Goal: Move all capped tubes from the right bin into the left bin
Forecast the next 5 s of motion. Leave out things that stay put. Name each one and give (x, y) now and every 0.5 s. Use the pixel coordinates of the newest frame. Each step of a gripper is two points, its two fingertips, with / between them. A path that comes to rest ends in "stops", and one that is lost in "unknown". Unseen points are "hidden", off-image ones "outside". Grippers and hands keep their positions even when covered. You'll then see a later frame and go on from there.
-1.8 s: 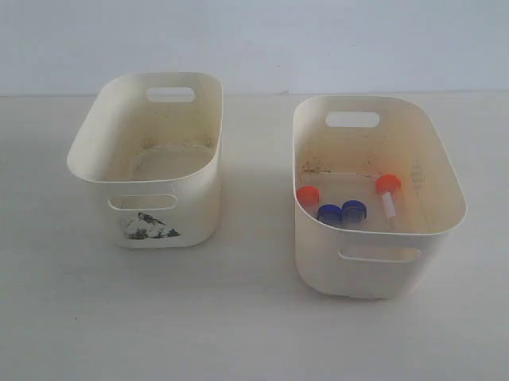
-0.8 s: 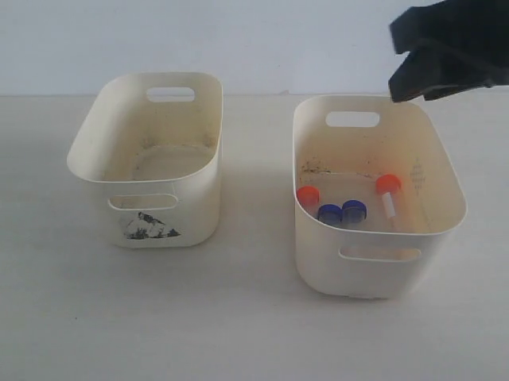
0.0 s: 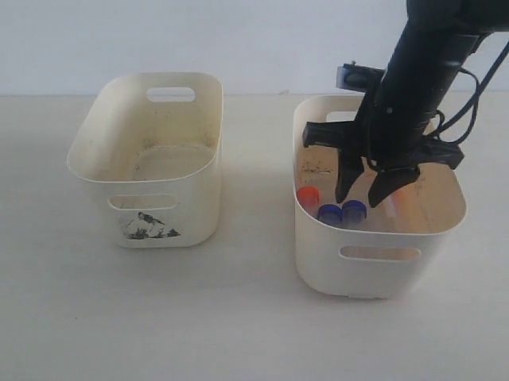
blue-capped clear tube: (352, 226) (352, 226) (352, 226) (352, 226) (356, 226) (360, 225) (355, 200) (236, 137) (161, 137) (140, 184) (130, 189)
blue-capped clear tube: (329, 229) (329, 229) (329, 229) (329, 229) (329, 229) (329, 229) (325, 217) (336, 218) (337, 218) (330, 217) (330, 217)
robot's right gripper: (339, 195)/(373, 199) (340, 202)/(387, 207) (334, 206)/(376, 212) (339, 217)/(380, 222) (337, 230)/(376, 235) (345, 237)/(371, 240) (341, 210)/(365, 213) (232, 46)/(258, 53) (139, 111)/(190, 117) (277, 52)/(282, 53) (354, 178)/(369, 178)

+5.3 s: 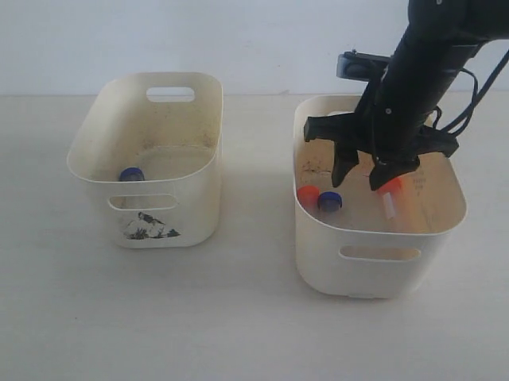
blue-capped clear tube: (330, 217) (331, 217) (332, 217) (345, 219) (354, 220) (342, 141) (306, 130) (252, 154) (198, 177) (200, 179) (202, 179)
robot's right gripper: (333, 179)/(371, 182) (318, 202)/(370, 206) (322, 218)/(367, 222) (327, 240)/(371, 243) (339, 234)/(364, 235) (324, 119)/(349, 121) (209, 57)/(237, 60) (143, 106)/(198, 106) (312, 77)/(315, 77) (328, 162)/(340, 164) (307, 178)/(342, 186)

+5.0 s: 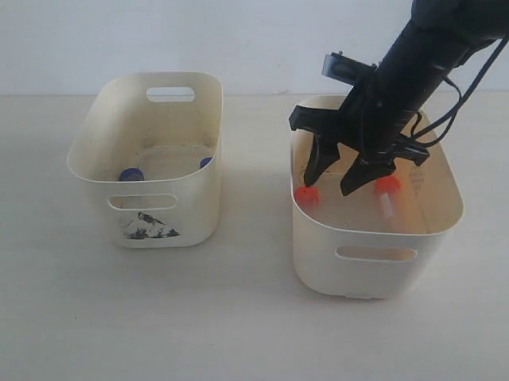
orange-capped clear tube: (308, 214) (308, 214) (307, 214) (306, 214) (305, 214) (303, 215) (301, 216) (296, 216) (291, 217) (303, 216) (324, 206)
orange-capped clear tube: (390, 206) (390, 206) (390, 206) (390, 207) (390, 208) (388, 206) (387, 204) (382, 202) (372, 198) (369, 198) (380, 199)
plain cream plastic bin: (372, 196) (372, 196) (370, 197) (368, 197) (367, 198) (365, 197) (363, 197) (356, 196) (344, 194) (343, 194) (358, 194)
robot's right gripper: (307, 178)/(342, 186) (301, 206)/(340, 216) (293, 212)/(331, 224) (301, 194)/(339, 205) (306, 202)/(344, 215) (306, 215)/(343, 227) (313, 214)/(351, 225) (290, 209)/(326, 224) (276, 216)/(312, 228) (283, 227)/(304, 234) (318, 208)/(340, 213)

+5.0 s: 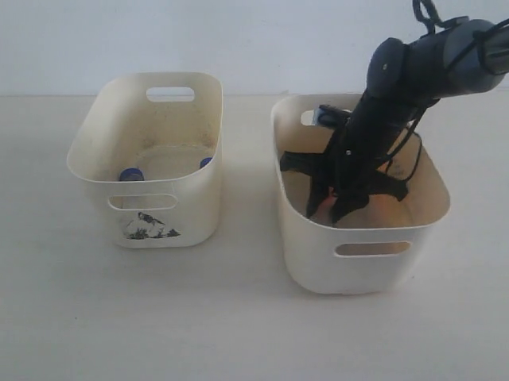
orange-capped clear tube: (324, 212) (330, 119) (209, 61) (149, 153) (147, 164) stops
orange-capped clear tube: (379, 199) (388, 198) (391, 198) (391, 198) (391, 198) (391, 198) (391, 198) (391, 198) (391, 198) (390, 194) (389, 186)
plain cream plastic bin: (357, 194) (375, 193) (379, 193) stops
robot's right gripper: (312, 212)/(334, 217) (336, 114)/(360, 121) (178, 31)/(206, 42) (153, 69)/(186, 75) (320, 95)/(320, 95) (361, 130)/(361, 130) (371, 186)/(405, 173) (364, 212)/(412, 193) (374, 228)/(410, 212) (380, 234)/(413, 217) (395, 229)/(414, 218)

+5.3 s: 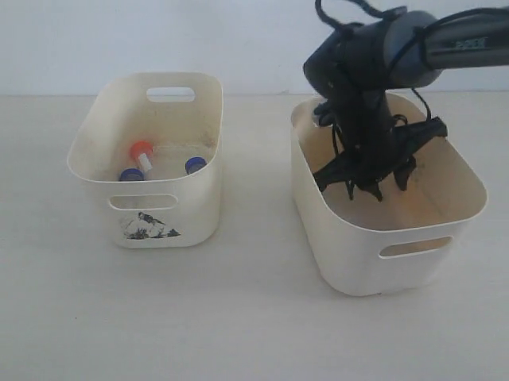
orange-capped clear tube: (147, 164) (147, 164) (147, 164) (150, 166) (154, 170) (157, 172) stops
orange-capped clear tube: (388, 181) (294, 168) (199, 156) (178, 151) (175, 149) stops
robot's right gripper: (381, 200)/(402, 191) (259, 81)/(284, 85) (130, 101)/(185, 111) (163, 112)/(166, 112) (187, 131)/(189, 131) (214, 133)/(216, 132) (364, 187)/(366, 187) outside outside outside outside

